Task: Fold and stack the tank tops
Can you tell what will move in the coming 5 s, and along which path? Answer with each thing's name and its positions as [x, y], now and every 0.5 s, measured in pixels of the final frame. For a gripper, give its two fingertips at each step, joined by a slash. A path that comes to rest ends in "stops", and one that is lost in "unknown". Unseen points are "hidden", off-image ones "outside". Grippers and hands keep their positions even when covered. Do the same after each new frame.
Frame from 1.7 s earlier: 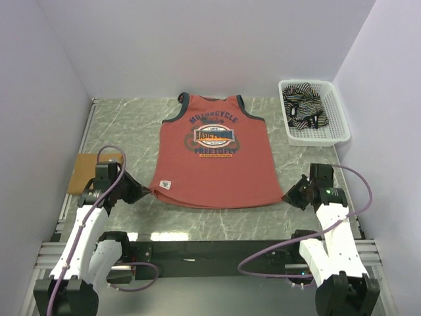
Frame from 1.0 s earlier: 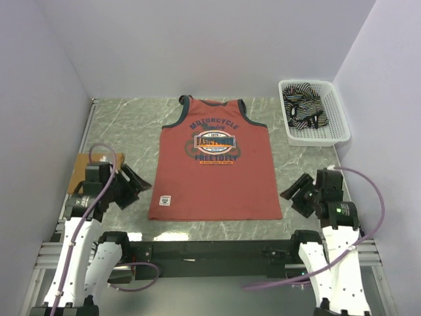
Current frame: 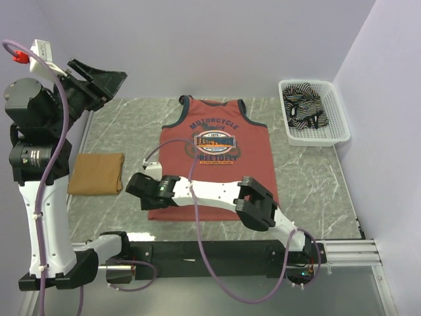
red tank top: [215, 163] [215, 163] [217, 164] [219, 165] [219, 165] [217, 166] [213, 168] [208, 170] [213, 171] [215, 172] [216, 172]
robot's left gripper: [115, 81]/[125, 73] [123, 90]/[132, 83] [128, 98]/[137, 90] [137, 122]/[144, 114] [154, 148]/[159, 144] [158, 147]/[162, 144] [159, 143]/[159, 143] [144, 140]/[144, 140] [167, 127]/[167, 127] [189, 132]/[189, 132] [190, 135]/[194, 133]
robot's right gripper: [146, 204]/[151, 204] [149, 212]/[153, 211] [148, 217]/[152, 216] [178, 227]/[178, 227] [178, 230]/[178, 230] [173, 227]/[173, 227] [169, 227]/[169, 227] [148, 229]/[148, 229] [177, 225]/[177, 225] [199, 229]/[199, 229] [202, 231]/[203, 231]

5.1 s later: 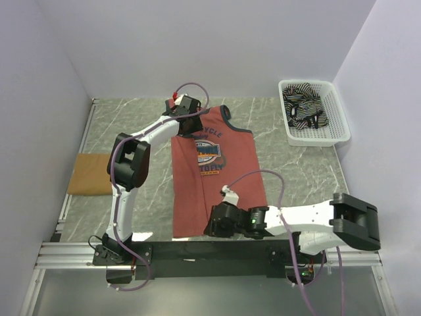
red tank top: [216, 172] [210, 172] [205, 171] [199, 171] [199, 171] [199, 171] [199, 171] [200, 171] [202, 172] stops
robot's left gripper: [189, 133]/[200, 129] [183, 127]/[183, 127] [176, 136]/[176, 136] [165, 130]/[173, 126] [181, 111]/[190, 107] [216, 186]/[220, 186] [232, 207]/[237, 208] [241, 222]/[248, 225] [240, 233]/[244, 236] [241, 241]/[241, 241] [222, 233]/[222, 233]
robot's right gripper: [205, 231]/[211, 232] [186, 217]/[195, 216] [168, 228]/[177, 224] [152, 227]/[163, 222] [213, 149]/[226, 152] [240, 131]/[249, 134] [242, 138]/[246, 140] [248, 144]/[248, 144] [251, 149]/[251, 149] [257, 150]/[257, 150] [254, 149]/[254, 149]

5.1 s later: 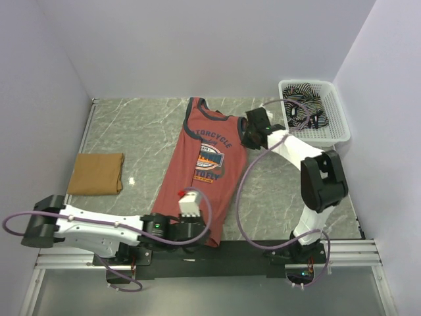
red tank top: [201, 175] [197, 176] [196, 176] [195, 176] [195, 176] [195, 175] [199, 167] [206, 159] stops
robot's left gripper: [210, 231]/[210, 231] [187, 230]/[187, 230] [183, 231]/[183, 231] [175, 224]/[186, 220] [188, 171]/[196, 169] [194, 147]/[199, 146] [204, 136]/[208, 135] [211, 124]/[217, 121] [194, 116]/[202, 111] [161, 199]/[167, 195] [157, 204]/[164, 199]
robot's right gripper: [244, 145]/[244, 145] [216, 140]/[216, 140] [210, 140]/[210, 140] [202, 135]/[213, 138] [208, 134]/[218, 137] [225, 148]/[226, 149] [227, 135]/[230, 136] [231, 118]/[240, 122] [226, 114]/[237, 119] [228, 204]/[240, 208] [222, 210]/[232, 216]

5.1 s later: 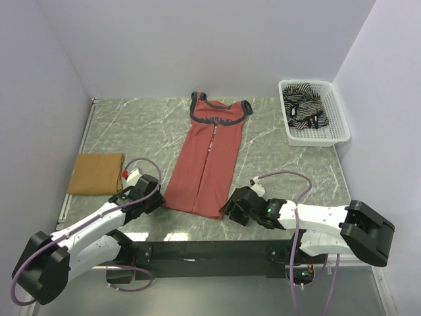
red tank top: [207, 158] [207, 158] [210, 161] [210, 177] [209, 166] [210, 154] stops
robot's left gripper: [157, 204]/[164, 199] [160, 202]/[165, 199] [174, 209]/[174, 209] [185, 237]/[185, 237] [183, 207]/[183, 207] [182, 156]/[182, 156] [173, 145]/[189, 136] [179, 179]/[183, 177] [186, 182]/[186, 182] [180, 188]/[180, 188] [173, 194]/[184, 187]
robot's right gripper: [220, 211]/[229, 216] [218, 217]/[221, 219] [227, 221]/[227, 221] [236, 241]/[236, 241] [237, 212]/[237, 212] [234, 162]/[234, 162] [230, 144]/[243, 148] [238, 176]/[238, 176] [232, 183]/[232, 183] [235, 189]/[235, 189] [236, 188]/[242, 191]

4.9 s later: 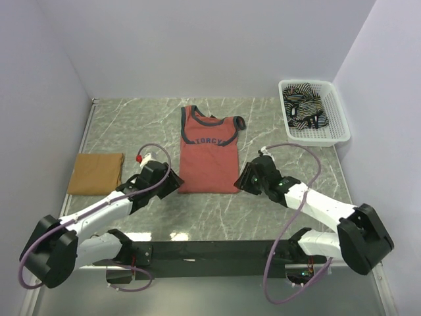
red tank top: [210, 153] [210, 153] [209, 160] [210, 179] [212, 192] [212, 192] [212, 192] [212, 192] [212, 192] [212, 191] [214, 188]
robot's left gripper: [173, 189]/[183, 182] [179, 190]/[188, 184] [185, 191]/[185, 191] [175, 219]/[176, 219] [187, 189]/[195, 185] [231, 152]/[234, 151] [237, 154]/[240, 154] [238, 153]/[241, 152] [239, 153]/[241, 152] [240, 153]/[241, 153] [239, 157]/[241, 157]
robot's right gripper: [235, 184]/[242, 186] [235, 188]/[241, 191] [237, 190]/[237, 190] [234, 234]/[234, 234] [251, 181]/[262, 188] [260, 161]/[267, 170] [257, 170]/[259, 173] [256, 166]/[258, 170] [255, 165]/[256, 169] [257, 151]/[257, 151] [257, 129]/[262, 133]

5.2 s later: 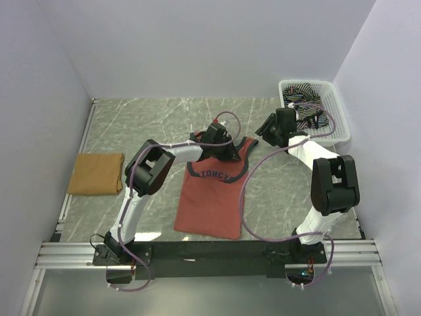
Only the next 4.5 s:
robot's left gripper: [239, 159]/[240, 159] [244, 143]/[245, 143] [243, 147]/[244, 146] [243, 146]/[244, 146] [241, 147]/[245, 145] [206, 120]/[209, 118] [181, 138]/[181, 138] [190, 138]/[191, 137] [194, 137]/[194, 137] [196, 135]/[196, 135]
robot's right gripper: [257, 132]/[263, 137] [262, 142]/[265, 145] [260, 147]/[262, 148] [246, 132]/[248, 133] [241, 135]/[243, 137] [235, 122]/[239, 124] [197, 136]/[197, 136] [195, 134]/[195, 134] [198, 136]/[199, 137] [200, 121]/[200, 121]

